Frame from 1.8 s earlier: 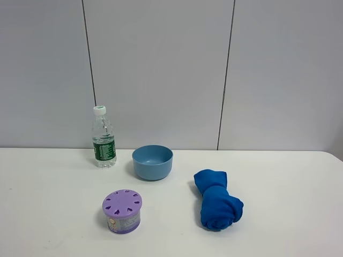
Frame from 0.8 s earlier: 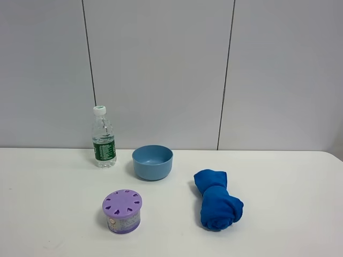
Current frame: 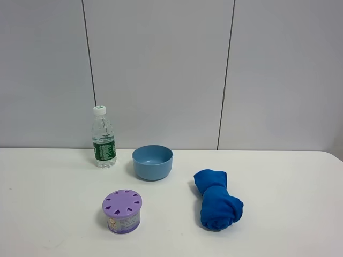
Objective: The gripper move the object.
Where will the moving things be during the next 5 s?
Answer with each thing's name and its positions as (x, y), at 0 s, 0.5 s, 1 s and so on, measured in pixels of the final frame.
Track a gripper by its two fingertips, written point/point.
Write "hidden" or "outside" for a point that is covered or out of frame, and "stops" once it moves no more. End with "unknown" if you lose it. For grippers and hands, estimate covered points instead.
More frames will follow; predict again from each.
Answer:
black robot gripper: outside outside (70, 122)/(50, 111) (99, 158)/(83, 152) (120, 133)/(109, 128) (120, 134)/(110, 130) (120, 136)/(111, 131) (120, 138)/(112, 133) (118, 136)/(111, 131) (118, 136)/(112, 131) (118, 138)/(112, 133)

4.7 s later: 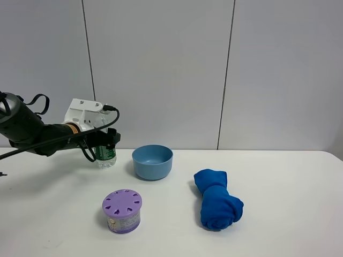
clear water bottle with green label: (103, 139) (101, 136) (92, 92) (133, 75) (169, 122) (178, 162) (168, 165) (162, 168) stops
black robot gripper: (120, 137)/(114, 132) (116, 137)/(111, 132) (107, 84)/(98, 78) (152, 72)/(147, 58) (189, 122)/(178, 108) (196, 169)/(194, 160) (184, 171)/(183, 161) (178, 173)/(176, 164) (180, 168)/(182, 160) (190, 144)/(180, 136) (184, 77)/(168, 64)

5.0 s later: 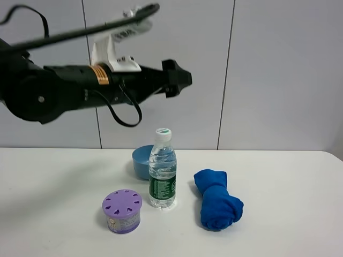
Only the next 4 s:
black robot gripper: (191, 79)/(175, 65) (108, 62)/(97, 51) (26, 45)/(19, 37) outside outside outside outside outside outside

